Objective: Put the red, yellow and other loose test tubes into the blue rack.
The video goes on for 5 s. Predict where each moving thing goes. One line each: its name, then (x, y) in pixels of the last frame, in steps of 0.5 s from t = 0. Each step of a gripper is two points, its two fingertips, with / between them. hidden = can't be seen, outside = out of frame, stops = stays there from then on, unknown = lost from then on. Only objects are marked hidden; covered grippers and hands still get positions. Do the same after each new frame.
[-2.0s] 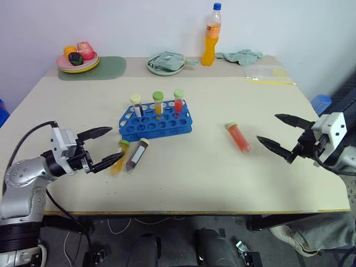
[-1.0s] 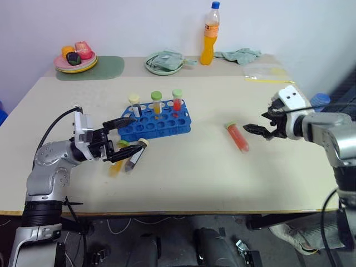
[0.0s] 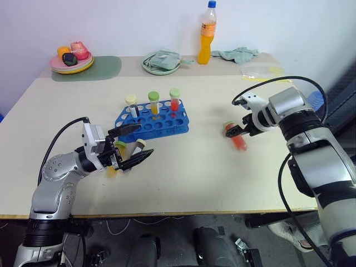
red test tube with light green cap: (236, 137) (236, 137) (237, 137) (237, 137) (238, 137) (236, 136) (195, 102) (179, 100) (175, 107) stops
left gripper: (142, 125)/(154, 150) (141, 126)/(154, 151) (139, 125)/(152, 150) (138, 124)/(151, 149) (139, 123)/(151, 148) (137, 126)/(151, 150) (133, 121)/(147, 145) (126, 121)/(140, 144) (121, 122)/(136, 144) stops
right gripper: (238, 129)/(225, 135) (235, 131)/(222, 136) (236, 131)/(225, 136) (238, 132)/(228, 136) (239, 132)/(230, 136) (238, 132)/(229, 136) (197, 96)/(187, 104) (184, 95)/(171, 99) (179, 101)/(168, 106) stops

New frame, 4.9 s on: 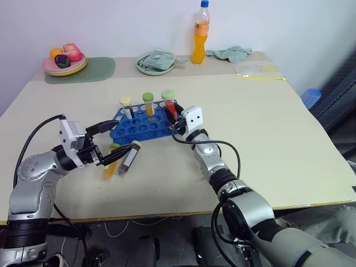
red test tube with light green cap: (172, 108) (173, 111) (174, 113) (179, 116) stops
yellow test tube with green cap: (111, 162) (111, 162) (111, 162) (115, 160) (115, 160) (116, 160) (116, 160) (116, 160) (101, 160) (91, 160) (92, 160)
left gripper: (120, 121)/(135, 145) (120, 119)/(135, 143) (120, 118)/(135, 141) (121, 116)/(136, 139) (114, 122)/(130, 143) (108, 129)/(125, 147) (114, 136)/(111, 140) (122, 149)/(113, 150) (115, 155)/(107, 154) (105, 155)/(97, 154) (103, 154)/(95, 153)
right gripper: (174, 102)/(164, 107) (192, 95)/(178, 102) (210, 87)/(192, 97) (234, 81)/(214, 95) (229, 98)/(217, 120) (224, 116)/(221, 146) (219, 119)/(217, 148) (222, 119)/(218, 147) (222, 118)/(217, 145) (220, 118)/(215, 146) (219, 118)/(214, 146)

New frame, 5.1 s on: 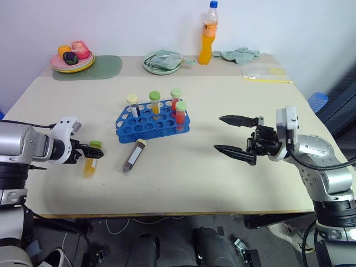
yellow test tube with green cap: (92, 160) (92, 160) (92, 159) (88, 122) (125, 98) (154, 100) (163, 106) (163, 111) (162, 115) (163, 118) (164, 118)
left gripper: (103, 154)/(95, 154) (103, 158)/(95, 156) (99, 158)/(94, 157) (95, 124)/(88, 122) (122, 95)/(130, 99) (151, 96)/(161, 102) (159, 103)/(169, 108) (157, 109)/(169, 112) (156, 113)/(170, 115) (145, 110)/(165, 120) (125, 115)/(148, 129)
right gripper: (219, 118)/(214, 146) (215, 129)/(214, 160) (216, 128)/(214, 159) (217, 128)/(214, 158) (217, 123)/(213, 152) (222, 122)/(217, 150) (224, 121)/(217, 149) (225, 120)/(218, 148) (226, 119)/(219, 147) (224, 119)/(217, 147) (222, 118)/(216, 146)

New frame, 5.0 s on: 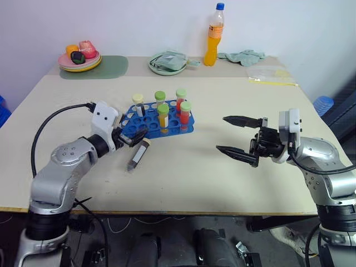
dark test tube with cream cap: (139, 155) (137, 155) (137, 155) (137, 155) (137, 155) (139, 159) (154, 149) (137, 109) (140, 111) (143, 115) (143, 113)
left gripper: (125, 115)/(148, 129) (136, 142)/(147, 145) (138, 147)/(147, 152) (140, 149)/(150, 155) (141, 151)/(151, 158) (137, 158)/(144, 162) (150, 148)/(159, 154) (131, 105)/(144, 111) (135, 106)/(147, 112) (137, 111)/(150, 116) (137, 109)/(149, 115)
right gripper: (222, 118)/(216, 146) (217, 120)/(211, 147) (214, 120)/(208, 147) (212, 120)/(205, 147) (210, 121)/(203, 148) (210, 121)/(203, 149) (212, 121)/(205, 149) (218, 115)/(210, 142) stops

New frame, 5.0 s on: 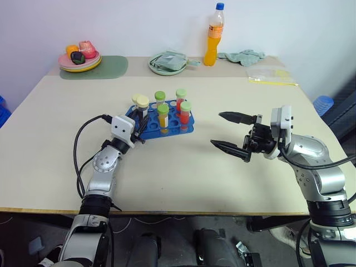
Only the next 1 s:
dark test tube with cream cap: (143, 113) (143, 119) (140, 122)
left gripper: (137, 109)/(149, 115) (137, 113)/(150, 118) (123, 107)/(146, 115)

